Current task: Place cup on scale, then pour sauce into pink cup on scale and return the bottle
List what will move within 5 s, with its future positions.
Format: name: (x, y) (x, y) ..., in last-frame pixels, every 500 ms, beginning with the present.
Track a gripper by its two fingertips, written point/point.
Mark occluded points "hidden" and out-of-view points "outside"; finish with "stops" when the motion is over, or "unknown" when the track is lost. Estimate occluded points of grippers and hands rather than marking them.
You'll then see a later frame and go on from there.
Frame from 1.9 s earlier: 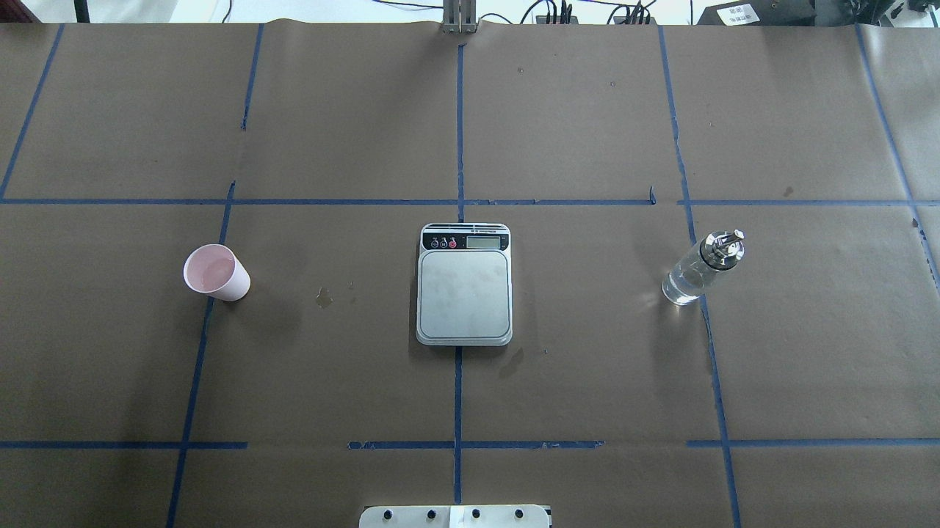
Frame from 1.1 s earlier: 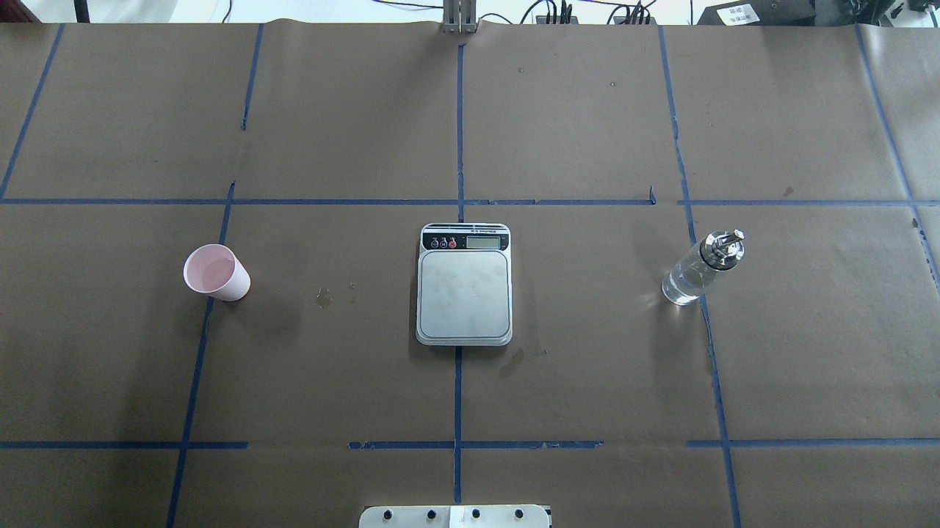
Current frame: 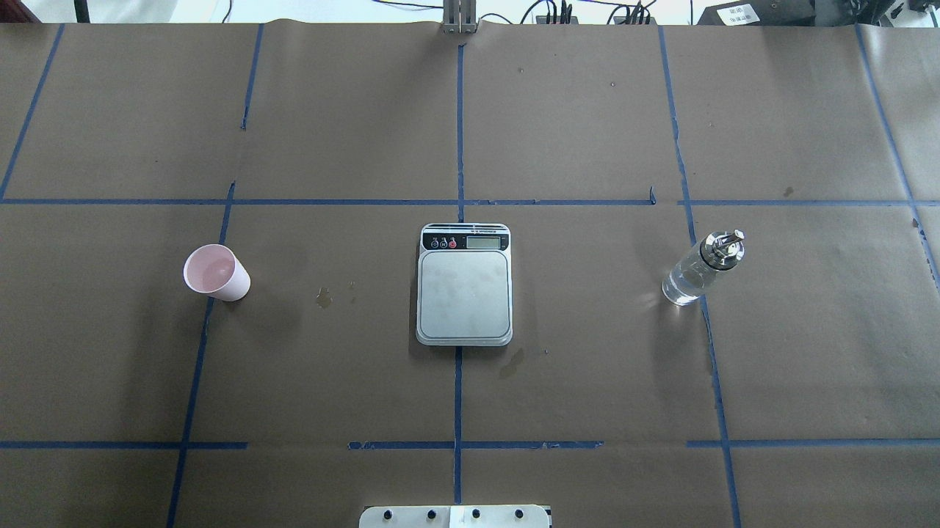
pink cup: (217, 273) (217, 273) (217, 273) (217, 273) (217, 273) (217, 273) (217, 273) (218, 273) (224, 269) (243, 255) (325, 247)
robot's left gripper: outside outside (76, 153)/(122, 160) (138, 202)/(187, 206) (147, 220)/(196, 224) (165, 237)/(207, 242) (168, 254)/(207, 259) (189, 257)/(196, 258) (196, 256)/(197, 256) (214, 241)/(215, 242) (284, 206)/(285, 206)

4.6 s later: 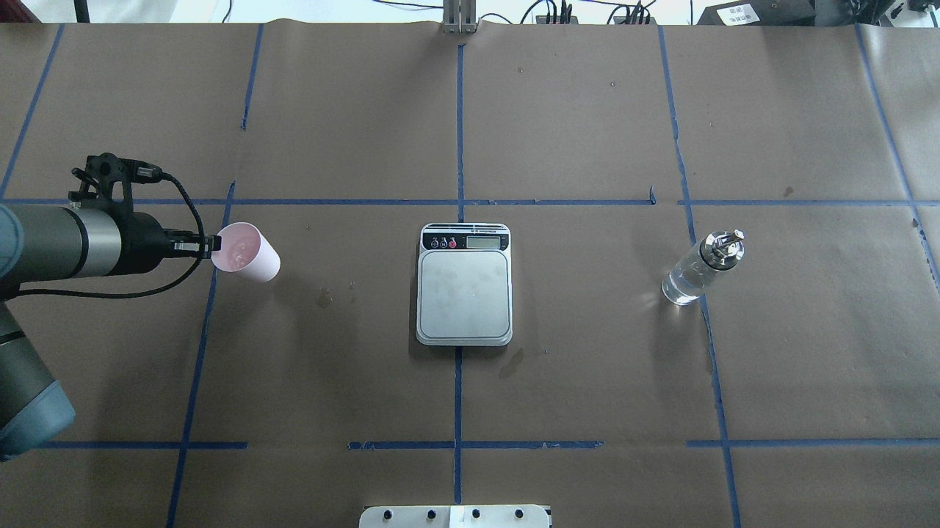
pink cup: (247, 252) (341, 246) (436, 239) (469, 259) (468, 266) stops
robot's left gripper: (220, 238)/(221, 238) (303, 200)/(304, 200) (413, 214)/(414, 214) (443, 252)/(445, 252) (443, 256)/(446, 256) (439, 256)/(450, 256) (385, 257)/(440, 257) (294, 185)/(356, 196) (89, 87)/(154, 118) outside outside
robot's right gripper: outside outside outside outside outside outside outside (912, 131)/outside (826, 143)/(879, 146) (781, 192)/(847, 193) (727, 264)/(793, 262)

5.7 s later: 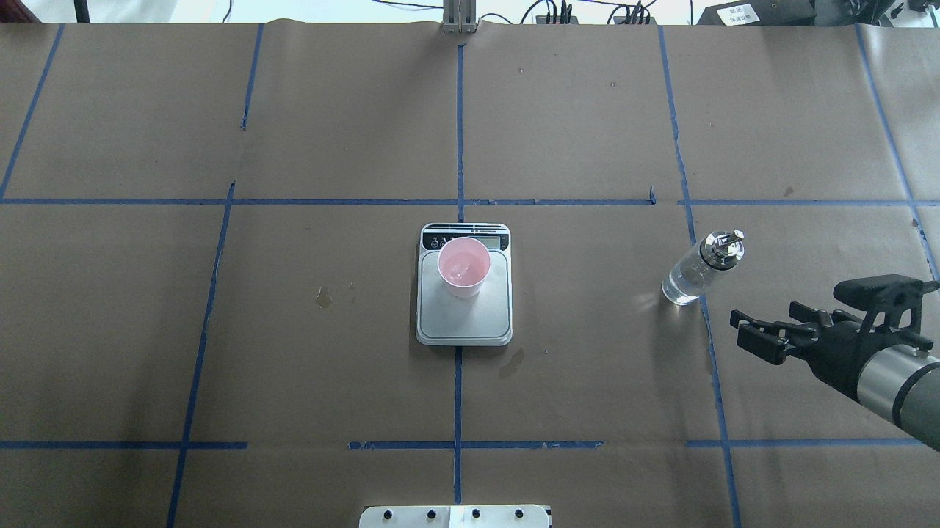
clear glass bottle with metal spout: (701, 270) (701, 270) (701, 270) (701, 270) (701, 270) (701, 270) (701, 268) (701, 256) (702, 245) (700, 233) (686, 216)
robot's right gripper: (734, 314)/(789, 307) (707, 323)/(761, 313) (682, 323)/(735, 310) (686, 306)/(740, 293) (679, 285)/(734, 273) (680, 276)/(735, 264) (663, 269)/(717, 258) (661, 264)/(714, 252) (671, 250)/(709, 243) (666, 233)/(705, 226) (644, 210)/(685, 200)

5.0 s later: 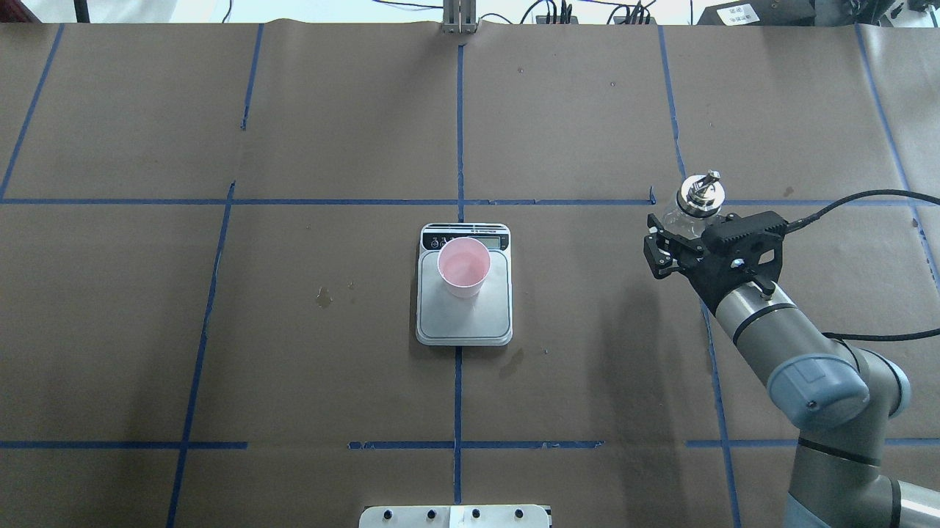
clear glass bottle with metal spout: (686, 216) (652, 198) (606, 188) (595, 196) (584, 204) (573, 211) stops
robot's right gripper: (644, 210)/(685, 200) (621, 199)/(662, 188) (589, 196)/(628, 177) (577, 206)/(608, 179) (568, 214)/(584, 185) (574, 206)/(579, 178) (582, 198)/(579, 172) stops

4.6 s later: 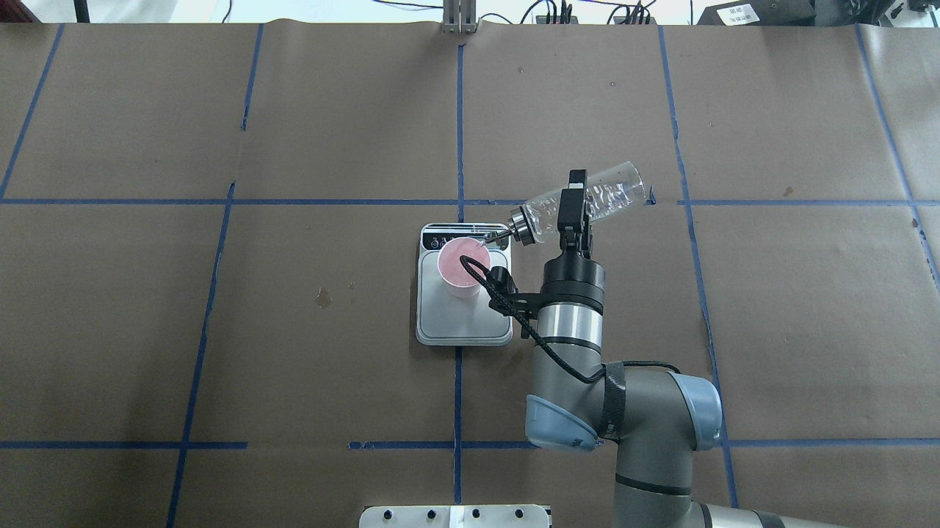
clear glass bottle with metal spout: (576, 205) (574, 206) (573, 207) (560, 210) (549, 211) (557, 211) (602, 228) (652, 246) (682, 255) (695, 258) (711, 265)
robot's right gripper: (583, 195)/(579, 169) (583, 195)/(579, 169) (577, 197)/(579, 170) (558, 203)/(575, 174) (532, 204)/(567, 180) (513, 196)/(559, 180) (565, 219)/(608, 206) (621, 242)/(662, 234) (648, 248)/(688, 244) (673, 254)/(712, 252) (678, 259)/(717, 256)

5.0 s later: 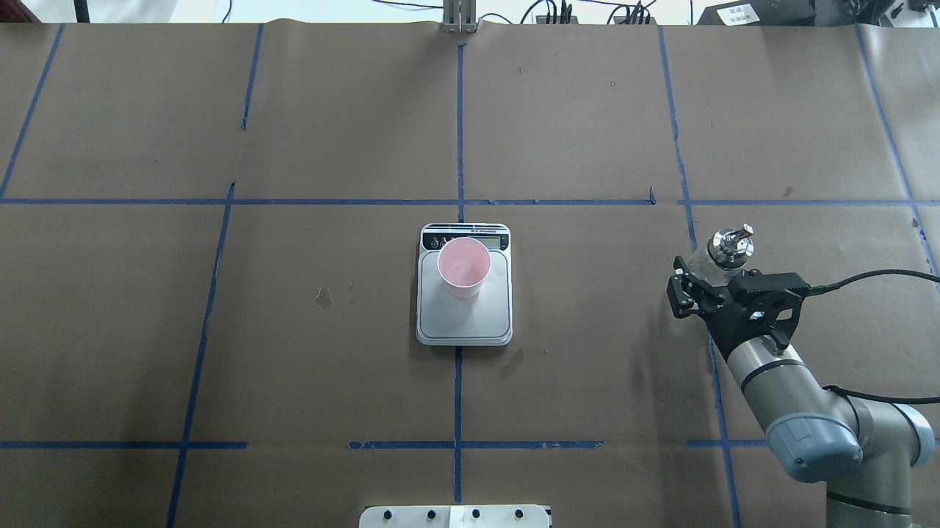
robot's right gripper: (678, 259)/(717, 256) (677, 262)/(716, 259) (678, 264)/(716, 261) (678, 264)/(717, 261) (677, 265)/(718, 261) (673, 268)/(728, 263) (674, 273)/(730, 268) (674, 295)/(729, 288) (689, 331)/(743, 321) (757, 336)/(810, 323) (811, 272)/(866, 258)

